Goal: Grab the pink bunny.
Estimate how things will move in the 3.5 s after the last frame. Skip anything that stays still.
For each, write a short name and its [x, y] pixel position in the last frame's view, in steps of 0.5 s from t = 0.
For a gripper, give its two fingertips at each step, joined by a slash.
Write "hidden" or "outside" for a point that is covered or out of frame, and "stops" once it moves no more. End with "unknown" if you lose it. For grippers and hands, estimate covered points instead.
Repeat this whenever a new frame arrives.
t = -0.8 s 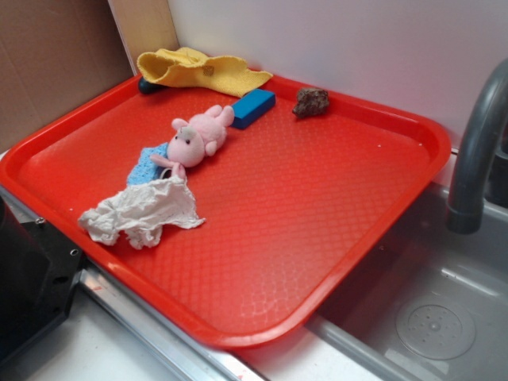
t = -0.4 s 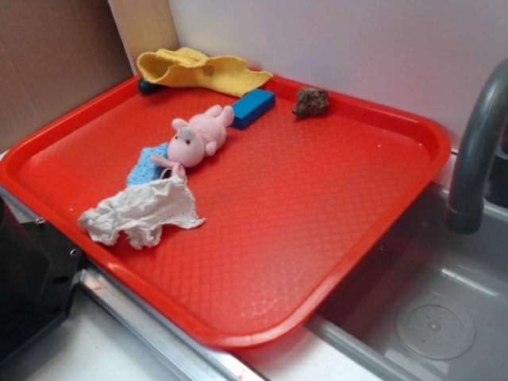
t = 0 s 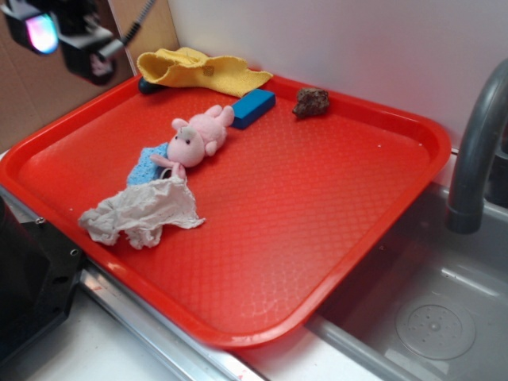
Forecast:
pink plush bunny: [196, 141] [195, 142] [187, 151] [179, 159] [178, 161] [178, 161] [179, 162] [188, 121]
blue block: [252, 109] [254, 106] [263, 94] [273, 82] stops
light blue sponge: [148, 169] [145, 170] [125, 177] [106, 184] stops
robot's right gripper: [52, 52]/[100, 75] [210, 136]/[255, 145] [261, 125]/[299, 136] [191, 85]/[226, 105] [189, 83]/[228, 105] [173, 125]/[209, 149] [169, 149]/[203, 173] [194, 130]/[221, 144]

